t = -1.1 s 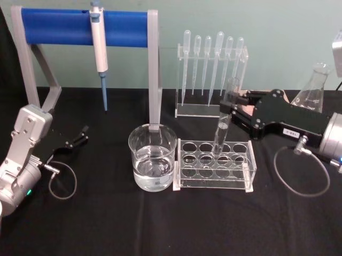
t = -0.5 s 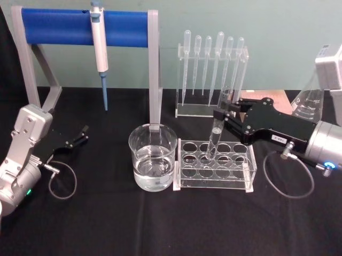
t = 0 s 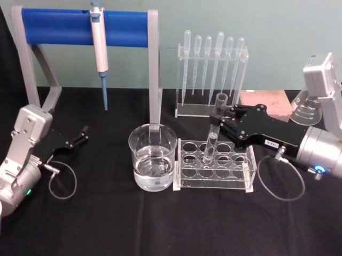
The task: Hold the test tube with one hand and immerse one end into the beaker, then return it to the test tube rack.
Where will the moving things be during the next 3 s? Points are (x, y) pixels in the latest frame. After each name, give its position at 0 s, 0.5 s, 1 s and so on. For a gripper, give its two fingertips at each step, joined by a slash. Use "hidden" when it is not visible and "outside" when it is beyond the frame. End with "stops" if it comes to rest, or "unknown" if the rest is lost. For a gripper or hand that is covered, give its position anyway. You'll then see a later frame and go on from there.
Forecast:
glass test tube: (215, 129) (212, 144) (214, 145) (215, 147) (216, 147) stops
robot's right gripper: (213, 120)/(218, 114) (210, 135)/(215, 129) (208, 140)/(212, 134) (204, 141)/(215, 127) (223, 103)/(250, 79) (275, 105)/(310, 94) (277, 126)/(310, 116)

